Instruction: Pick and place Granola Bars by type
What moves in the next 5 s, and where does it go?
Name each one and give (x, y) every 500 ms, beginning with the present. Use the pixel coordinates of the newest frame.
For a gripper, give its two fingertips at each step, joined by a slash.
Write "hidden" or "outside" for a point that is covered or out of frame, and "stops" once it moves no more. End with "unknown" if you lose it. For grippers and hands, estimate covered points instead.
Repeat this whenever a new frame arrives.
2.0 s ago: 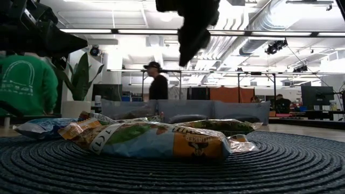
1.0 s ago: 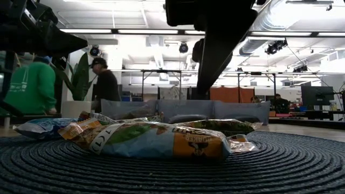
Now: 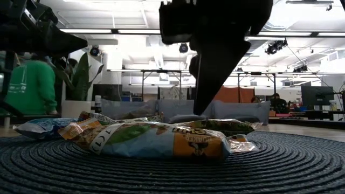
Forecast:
green granola bar: (216, 128) (216, 128) (216, 128) (218, 129) (226, 129) (235, 128) (244, 127) (253, 126) (210, 81) (166, 35) (164, 32)
silver-wrapped granola bar: (122, 122) (122, 122) (122, 122) (121, 122) (129, 122) (141, 122) (152, 122) (164, 122) stops
orange and blue Quaker Chewy bar: (156, 140) (156, 140) (156, 140) (149, 142) (151, 143) (162, 143) (173, 142) (184, 141) stops
light blue granola bar: (60, 128) (60, 128) (60, 128) (58, 129) (68, 129) (86, 129) (103, 128) (120, 128) stops
round dark blue woven placemat: (164, 156) (164, 156) (164, 156) (162, 157) (168, 157) (179, 157) (190, 156) (201, 155) stops
right gripper: (198, 115)/(196, 112) (194, 123)/(192, 119) (200, 133)/(196, 128) (207, 140)/(201, 134) (216, 142)/(210, 136) (225, 141)/(220, 136) (233, 140)/(229, 135) (241, 138)/(239, 134) (195, 86)/(198, 85) (149, 34)/(156, 36) (150, 30)/(157, 32)

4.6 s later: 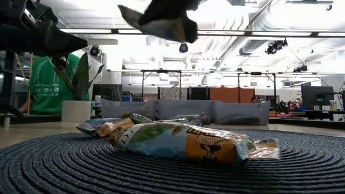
green granola bar: (157, 26) (165, 34) (174, 41) (182, 49) (182, 83) (186, 97) (188, 110) (188, 118) stops
right gripper: (140, 24)/(148, 26) (153, 32)/(159, 34) (165, 40)/(170, 41) (178, 48)/(181, 49) (179, 84)/(182, 84) (185, 99)/(187, 99) (189, 102)/(193, 101) (189, 92)/(193, 91) (181, 54)/(183, 59) (165, 16)/(165, 28) (160, 9)/(163, 13)

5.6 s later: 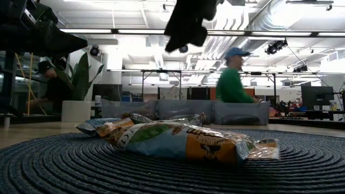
silver-wrapped granola bar: (164, 122) (164, 122) (164, 122) (164, 122) (164, 122) (164, 122) (163, 116) (159, 85) (155, 54) (151, 21) (161, 8)
right gripper: (167, 51)/(165, 34) (176, 93)/(187, 89) (176, 117)/(166, 115) (175, 121)/(166, 117) (174, 124)/(166, 120) (177, 130)/(168, 125) (176, 128)/(170, 124) (168, 94)/(166, 92) (160, 60)/(161, 59) (149, 20)/(155, 24) (156, 7)/(160, 9)

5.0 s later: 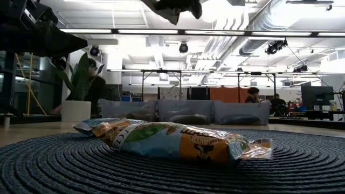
silver-wrapped granola bar: (161, 8) (172, 36) (182, 54) (181, 84) (183, 96) (184, 102) (186, 108) (187, 113) stops
right gripper: (156, 7)/(160, 9) (171, 37)/(175, 37) (182, 56)/(184, 56) (182, 85)/(184, 85) (188, 92)/(194, 99) (186, 74)/(189, 82) (184, 55)/(185, 65) (182, 41)/(181, 51) outside outside (148, 77)/(171, 101)

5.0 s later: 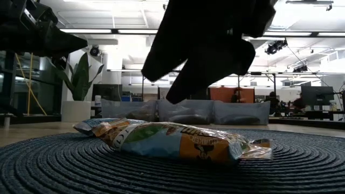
orange and blue Quaker Chewy bar: (179, 141) (179, 141) (179, 141) (171, 141) (163, 128) (175, 114) (171, 119) (152, 111) (133, 103) (122, 98) hidden
light blue granola bar: (117, 128) (117, 128) (117, 128) (115, 128) hidden hidden hidden hidden hidden (105, 128) (105, 128)
round dark blue woven placemat: (197, 155) (197, 155) (197, 155) (194, 155) (188, 152) (197, 141) (194, 156) (192, 155) (191, 154) stops
right gripper: (148, 77)/(171, 101) (147, 88)/(170, 104) (156, 134)/(174, 132) (157, 158)/(170, 147) (175, 153)/(183, 144) (216, 145)/(217, 139) (198, 156)/(201, 147) (178, 146)/(183, 137) (157, 136)/(166, 127) (144, 130)/(155, 121) outside

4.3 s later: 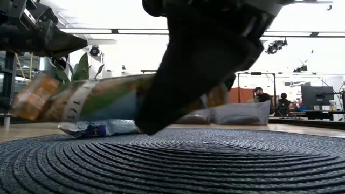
orange and blue Quaker Chewy bar: (122, 98) hidden hidden hidden (187, 45) (189, 86) (190, 90) (188, 87) (187, 92) (183, 107) (184, 109)
right gripper: (144, 130)/(155, 121) outside outside outside (186, 51)/(189, 50) (189, 89)/(192, 88) (191, 95)/(193, 94) (188, 91)/(191, 90) (188, 92)/(191, 91) (183, 86)/(191, 88) (165, 59)/(174, 62)

